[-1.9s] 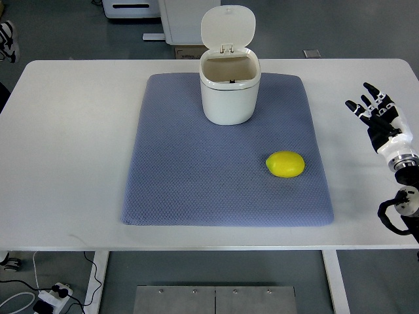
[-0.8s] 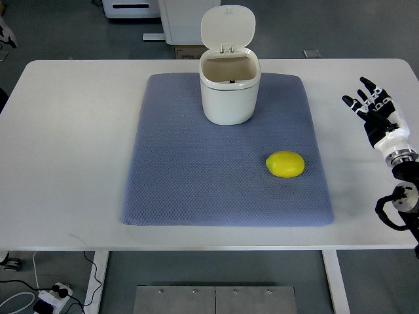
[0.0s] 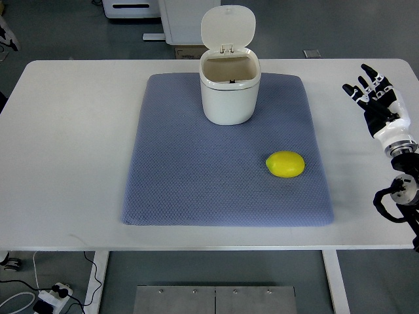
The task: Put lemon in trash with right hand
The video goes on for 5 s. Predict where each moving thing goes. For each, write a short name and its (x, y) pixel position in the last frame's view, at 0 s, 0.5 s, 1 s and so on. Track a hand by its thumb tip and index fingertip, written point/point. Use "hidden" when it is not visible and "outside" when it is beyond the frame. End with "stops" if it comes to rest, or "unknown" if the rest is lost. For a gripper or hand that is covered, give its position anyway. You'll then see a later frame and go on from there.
black and white robot hand: (344, 86)/(362, 65) (333, 93)/(351, 70) (330, 84)/(344, 58) (321, 94)/(332, 67) (313, 114)/(317, 80) (298, 148)/(292, 112) (287, 162)/(281, 127) (283, 171)/(276, 137) (283, 174)/(278, 140) (280, 173)/(277, 141) (280, 172)/(276, 145)

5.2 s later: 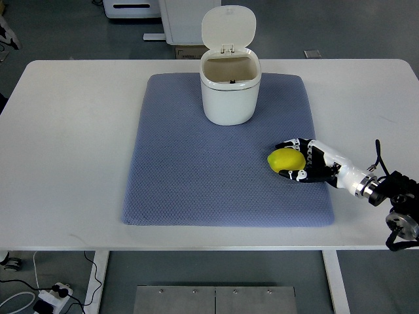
yellow lemon: (287, 161) (291, 142) (293, 111) (294, 72) (290, 39) (270, 39) (257, 51) (249, 56) (249, 56) (251, 56) hidden
black and white robot hand: (280, 173)/(276, 147) (284, 152)/(279, 129) (285, 121)/(281, 97) (285, 82)/(282, 58) (280, 51)/(278, 25) (259, 51)/(257, 27) (246, 63)/(244, 39) (239, 69)/(237, 44) (240, 68)/(238, 44) (242, 68)/(236, 44) (245, 68)/(240, 41)

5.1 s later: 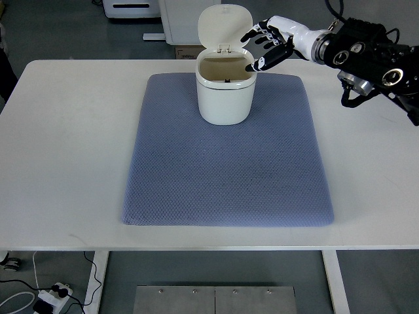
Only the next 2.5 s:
black and white robot hand: (246, 68)/(242, 41) (278, 60)/(281, 29) (298, 52)/(308, 26) (325, 54)/(339, 37) (336, 68)/(350, 55) (335, 78)/(349, 65)

